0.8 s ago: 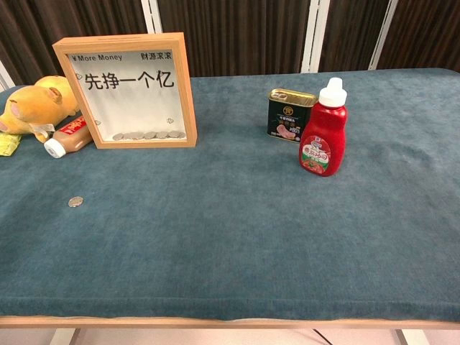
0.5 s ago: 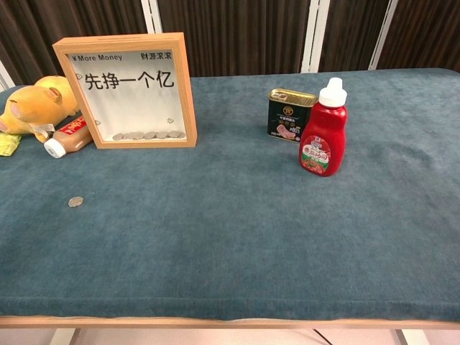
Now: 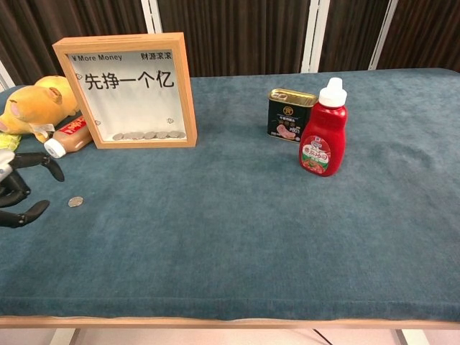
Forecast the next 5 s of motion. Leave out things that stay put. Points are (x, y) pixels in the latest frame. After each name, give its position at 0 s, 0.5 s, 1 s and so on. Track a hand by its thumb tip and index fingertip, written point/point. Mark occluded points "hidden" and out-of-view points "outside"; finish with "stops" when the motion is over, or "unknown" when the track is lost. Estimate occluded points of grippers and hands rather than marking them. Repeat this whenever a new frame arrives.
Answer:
silver coin: (75, 202) (75, 202) (75, 202) (75, 201) (75, 200) (70, 202) (69, 198) (59, 138) (70, 45) (93, 14) (107, 22)
left robot hand: (47, 203)/(62, 180) (73, 204)/(85, 184) (77, 210)/(86, 191) (73, 210)/(82, 198) (73, 208)/(80, 198) (70, 204)/(73, 200) (71, 201)/(73, 197) (62, 142)/(63, 136) (73, 50)/(71, 41) (94, 19)/(93, 10) (107, 27)/(109, 18)

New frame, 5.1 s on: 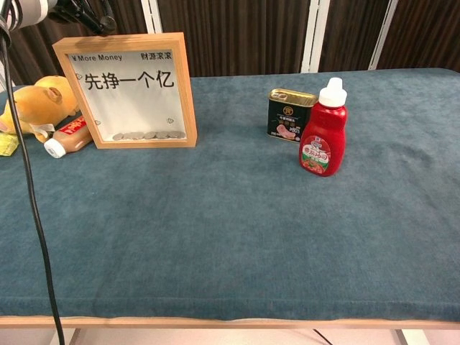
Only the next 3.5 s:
silver coin: (108, 24) (112, 30) (113, 31) (115, 32) (119, 34) (129, 75) (142, 134) (142, 134)
left robot hand: (108, 29)/(110, 19) (111, 35)/(114, 25) (112, 37)/(116, 26) (113, 37)/(117, 27) (114, 37)/(121, 27) (114, 32)/(123, 23) (83, 39)/(98, 23) (39, 59)/(57, 34)

